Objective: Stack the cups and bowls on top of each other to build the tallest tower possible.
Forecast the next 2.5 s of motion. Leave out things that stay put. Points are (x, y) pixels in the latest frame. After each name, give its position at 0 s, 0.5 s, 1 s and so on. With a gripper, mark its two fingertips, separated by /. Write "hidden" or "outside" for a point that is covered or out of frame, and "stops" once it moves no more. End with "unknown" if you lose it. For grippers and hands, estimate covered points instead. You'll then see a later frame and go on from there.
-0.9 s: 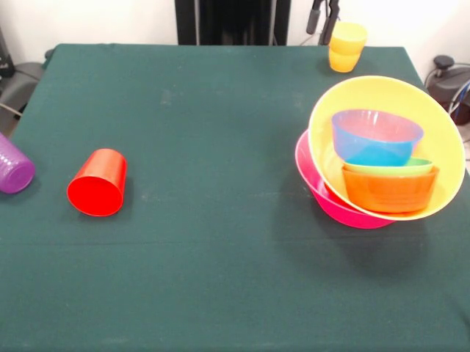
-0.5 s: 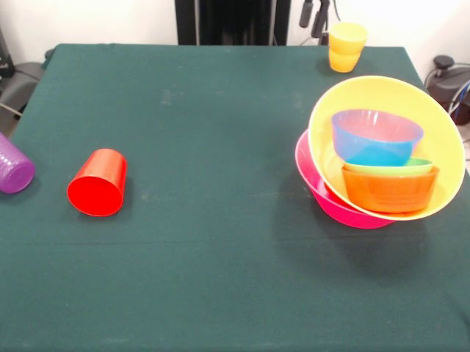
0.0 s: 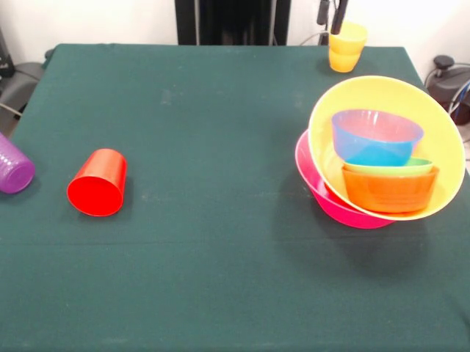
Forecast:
gripper: (329, 32)/(319, 24) (343, 40)/(332, 32) (341, 54)/(330, 45) (330, 56)/(320, 47) (332, 43)/(324, 33) (341, 34)/(332, 25)

